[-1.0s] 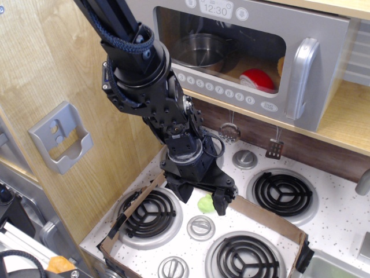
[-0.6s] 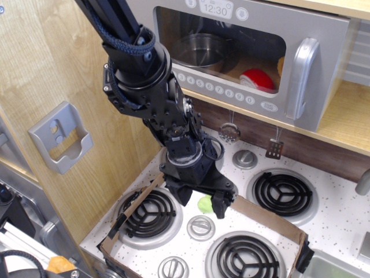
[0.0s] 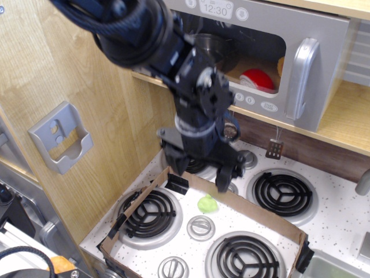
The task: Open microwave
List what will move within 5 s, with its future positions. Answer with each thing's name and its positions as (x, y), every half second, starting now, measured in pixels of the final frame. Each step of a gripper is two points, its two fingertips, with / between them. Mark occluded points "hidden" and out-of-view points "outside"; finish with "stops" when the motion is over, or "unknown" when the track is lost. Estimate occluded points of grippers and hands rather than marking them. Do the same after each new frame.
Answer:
grey microwave door: (229, 54) (229, 54) (229, 54) (229, 54) (229, 54) (229, 55) (228, 56) (224, 61) (214, 72) (205, 81) (204, 81)
black robot gripper: (179, 175)/(222, 192) (215, 141)/(264, 157) (249, 118)/(303, 132) (268, 101)/(322, 115) (271, 92)/(321, 107) (268, 84)/(312, 98) (277, 91)/(302, 98) (268, 102)/(292, 109) (241, 125)/(267, 131) (221, 185)/(273, 194) (265, 211)/(331, 225)

